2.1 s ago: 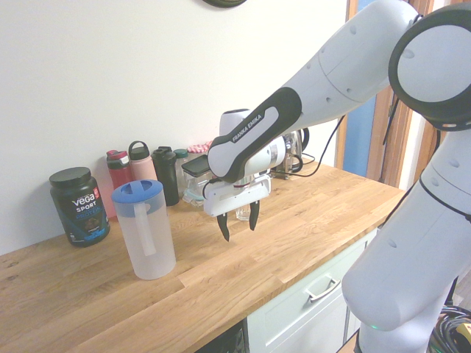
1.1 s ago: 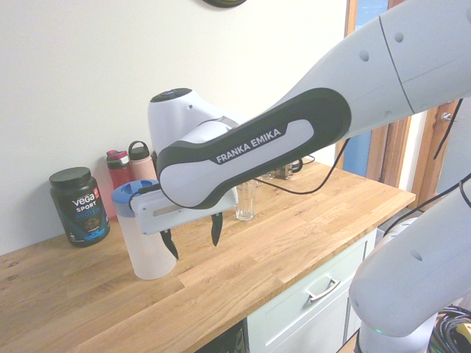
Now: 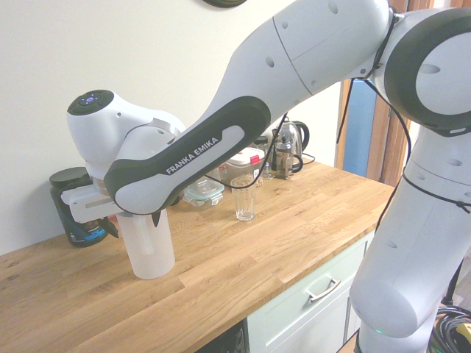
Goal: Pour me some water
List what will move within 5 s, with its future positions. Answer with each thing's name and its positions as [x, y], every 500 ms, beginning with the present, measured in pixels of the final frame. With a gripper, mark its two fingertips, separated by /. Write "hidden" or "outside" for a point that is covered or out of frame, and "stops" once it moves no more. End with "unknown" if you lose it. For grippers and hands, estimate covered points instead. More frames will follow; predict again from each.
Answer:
translucent pitcher with blue lid: [144, 229] [141, 228] [139, 228] [138, 228] [158, 226] [197, 221] [248, 206] [304, 186] [300, 178] [284, 169] [283, 168]
robot gripper: [118, 238]/[156, 227] [125, 238]/[151, 230] [131, 236]/[149, 231] [134, 234]/[148, 229] [161, 228]/[170, 224] [207, 219]/[214, 214] [263, 203]/[268, 199] [322, 183]/[327, 180] [317, 172]/[322, 169] [300, 160]/[304, 158] [299, 158]/[302, 156]

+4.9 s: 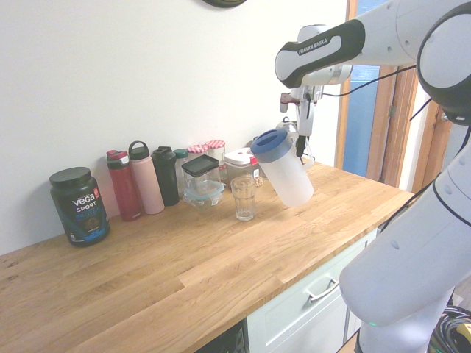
translucent pitcher with blue lid: [283, 167] [283, 174] [281, 171] [282, 169] [283, 163] [276, 161] [274, 159] [276, 165] [291, 159] [286, 147] [253, 150]
robot gripper: [299, 157]/[302, 154] [298, 164]/[301, 164] [292, 159]/[295, 159] [289, 157]/[292, 156] [289, 150]/[293, 149] [284, 150]/[289, 148] [285, 149]/[290, 147] [288, 159]/[293, 156] [300, 159]/[305, 157] [292, 152]/[298, 151] [260, 157]/[265, 155]

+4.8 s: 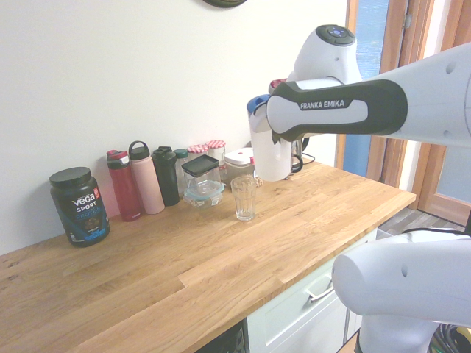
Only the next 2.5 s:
translucent pitcher with blue lid: [269, 138] [229, 169] [188, 200] [155, 222] [136, 225] [126, 226]
robot gripper: [275, 144]/[280, 143] [236, 176]/[242, 174] [197, 209]/[204, 205] [164, 230]/[171, 225] [141, 228]/[149, 224] [130, 227]/[138, 223]

